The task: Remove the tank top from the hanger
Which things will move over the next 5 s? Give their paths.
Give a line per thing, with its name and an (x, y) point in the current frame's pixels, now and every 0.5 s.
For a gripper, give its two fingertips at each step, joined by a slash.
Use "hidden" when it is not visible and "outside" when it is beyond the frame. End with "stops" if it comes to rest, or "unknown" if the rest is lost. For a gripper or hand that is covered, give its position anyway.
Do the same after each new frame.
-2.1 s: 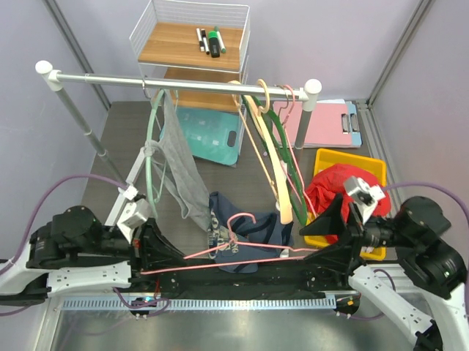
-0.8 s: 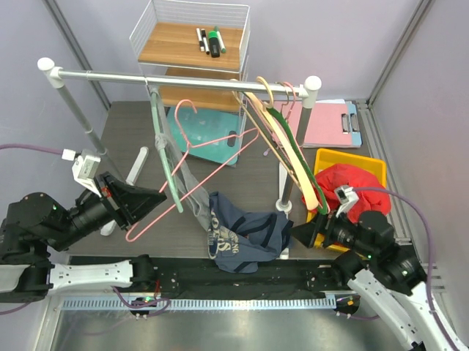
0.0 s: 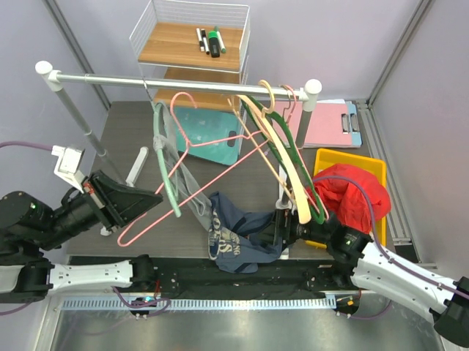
pink wire hanger: (196, 167) (196, 180) (196, 193) (189, 188) (176, 175) (180, 153) (197, 142) (216, 147) (226, 141) (223, 144) (221, 147)
navy printed tank top: (245, 233) (245, 233) (245, 233) (245, 233) (245, 233) (245, 233) (245, 233) (245, 233) (246, 233) (245, 233) (260, 226)
mint green hanger: (165, 150) (161, 148) (160, 150) (158, 148) (157, 147) (158, 148) (159, 148) (159, 147) (157, 146) (155, 143) (157, 141)
robot's left gripper: (164, 195)/(164, 195) (167, 213)/(167, 213) (169, 228)/(169, 228) (171, 234)/(171, 234) (147, 209)/(147, 209) (166, 177)/(166, 177) (182, 165)/(182, 165) (207, 168)/(207, 168) (187, 168)/(203, 173) (165, 169)/(180, 176) (146, 171)/(159, 177)
robot's right gripper: (256, 236)/(270, 232) (249, 235)/(264, 230) (246, 237)/(261, 230) (247, 236)/(262, 229) (248, 236)/(262, 229) (245, 245)/(261, 235) (237, 247)/(255, 233) (232, 248)/(249, 231) (234, 250)/(251, 235) (248, 244)/(249, 244) (272, 218)/(272, 218)

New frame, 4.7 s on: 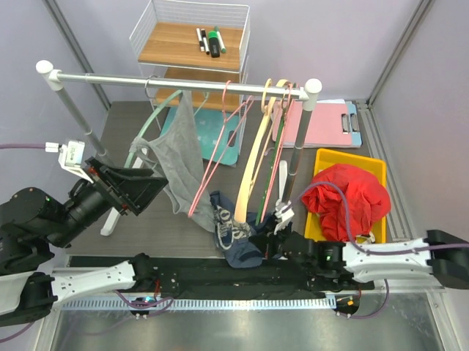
navy printed tank top: (245, 233) (272, 221) (300, 208) (335, 175) (352, 157) (355, 171) (336, 185) (330, 188) (343, 190) (345, 207) (345, 211)
mint green hanger: (154, 141) (159, 141) (164, 141) (156, 147) (160, 146) stops
gray tank top: (181, 163) (194, 166) (208, 169) (198, 183) stops
robot's left gripper: (154, 170)/(168, 177) (143, 171)/(156, 177) (142, 171)/(156, 177) (138, 174)/(152, 180) (141, 175)/(155, 181) (144, 176)/(159, 182) (149, 177)/(164, 182) (144, 179)/(158, 184) (142, 180)/(156, 185) (144, 181)/(158, 187) (134, 182)/(146, 188)
robot's right gripper: (252, 236)/(252, 236) (288, 208)/(288, 208) (322, 185)/(322, 185) (374, 142)/(375, 142) (391, 117)/(393, 116) (379, 132)/(380, 132) (350, 147)/(351, 147) (344, 142)/(345, 142) (393, 158)/(394, 158) (360, 183)/(360, 184) (347, 192)/(366, 209)

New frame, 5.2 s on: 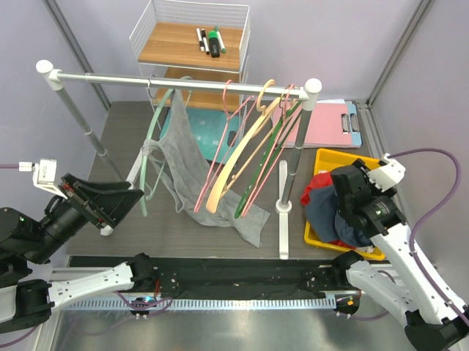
mint green hanger: (159, 143) (158, 143) (158, 143) (158, 143) (159, 143) (159, 143) (160, 142) (162, 142) (151, 154) (146, 179) (160, 213)
gray tank top: (198, 181) (198, 181) (198, 181) (198, 181) (198, 181) (198, 181) (200, 181) (201, 180) (191, 182) (184, 200) (192, 225)
robot's left gripper: (131, 182)/(143, 189) (126, 182)/(137, 189) (117, 175)/(133, 181) (111, 152)/(138, 157) (142, 135)/(172, 139) (143, 128)/(167, 130) (149, 123)/(162, 124) (154, 121)/(157, 121) (143, 126)/(145, 126) (123, 165)/(125, 166) (154, 205)/(156, 206)
robot's right gripper: (349, 177)/(369, 195) (330, 192)/(334, 195) (336, 197)/(340, 202) (316, 178)/(334, 187) (327, 183)/(347, 190) (333, 186)/(354, 193) (334, 189)/(356, 196) (339, 190)/(361, 194) (324, 209)/(344, 205) (318, 214)/(337, 209) (306, 221)/(321, 217)

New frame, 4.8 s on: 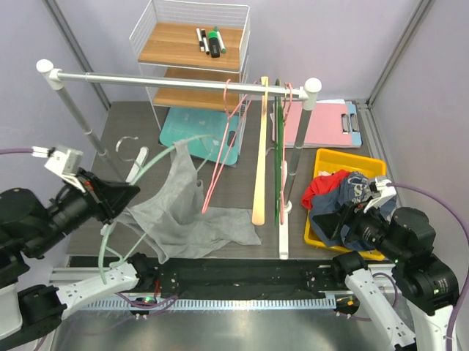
mint green hanger: (149, 195) (171, 230) (193, 236) (200, 236) (203, 234) (204, 231) (204, 230) (204, 233) (204, 235) (202, 232) (199, 233)
gray tank top: (184, 216) (200, 234) (210, 237) (212, 238) (214, 236) (214, 235) (213, 233) (214, 235) (216, 236) (219, 231) (218, 233)
robot's left gripper: (137, 185)/(139, 186) (166, 214)/(168, 215) (192, 221)/(193, 221) (200, 219)/(202, 220) (201, 220)/(203, 221) (201, 220)/(202, 220) (199, 215)/(200, 216) (202, 221)/(203, 222) (202, 222)/(204, 223) (195, 222)/(197, 223) (189, 223)/(190, 224)
robot's right gripper: (315, 216)/(333, 211) (296, 222)/(308, 220) (282, 212)/(287, 212) (254, 227)/(259, 224) (250, 218)/(257, 216) (251, 217)/(259, 214) (253, 220)/(261, 215) (237, 210)/(244, 207) (241, 205)/(242, 204) (268, 198)/(268, 198) (278, 205)/(278, 205)

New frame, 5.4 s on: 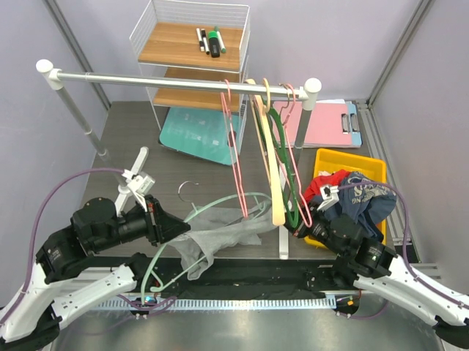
pink wire hanger: (234, 148) (234, 148) (232, 148) (234, 147) (233, 148) (228, 144) (229, 127) (224, 116) (218, 110) stops
mint green hanger: (199, 233) (202, 232) (204, 233) (211, 248) (219, 257) (222, 256) (227, 240) (231, 233) stops
gray tank top: (218, 234) (219, 235) (214, 236) (211, 243) (213, 247) stops
robot's left gripper: (189, 223)/(190, 224) (192, 222)/(193, 223) (195, 222)/(196, 223) (204, 234)/(205, 236) (213, 243)/(213, 244) (214, 241)/(214, 242) (194, 220)/(202, 232) (177, 221)/(186, 229) (197, 235)/(207, 238) (199, 228)/(211, 231) (204, 227)/(213, 229)
robot's right gripper: (277, 215)/(277, 215) (284, 220)/(284, 220) (279, 226)/(283, 226) (284, 230)/(291, 224) (280, 244)/(282, 236) (272, 253)/(272, 251) (274, 246)/(274, 244) (278, 242)/(279, 240) stops

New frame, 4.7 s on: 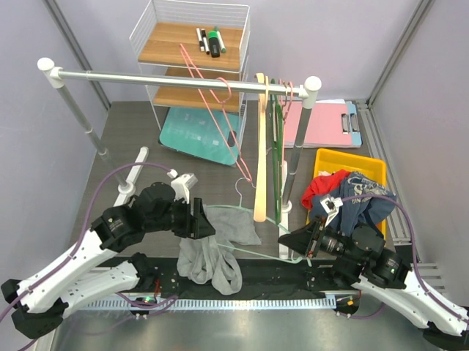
pink wire hanger: (218, 110) (218, 110) (219, 114) (223, 121) (228, 128) (226, 119) (231, 131) (238, 147) (242, 144) (229, 146) (229, 147)
mint green hanger: (234, 231) (234, 231) (234, 230) (235, 227) (235, 219) (225, 216) (216, 214) (216, 211) (228, 206) (235, 208) (239, 208)
gray tank top: (213, 246) (213, 246) (213, 243) (207, 237) (199, 236) (200, 237) stops
robot's left gripper: (203, 228)/(213, 230) (206, 225)/(214, 227) (204, 218)/(204, 218) (165, 208)/(165, 208) (140, 215)/(140, 215) (144, 217)/(144, 217) (143, 218)/(143, 218) (141, 218)/(141, 218) (140, 218)/(140, 218) (137, 218)/(150, 214) (163, 209)/(184, 215)
robot's right gripper: (279, 239)/(280, 237) (279, 239)/(279, 238) (280, 238)/(280, 237) (281, 237)/(282, 235) (282, 231)/(283, 230) (267, 226)/(268, 225) (262, 219)/(262, 218) (257, 220)/(258, 219) (271, 217)/(272, 216) (278, 220)/(279, 219) (284, 228)/(285, 226)

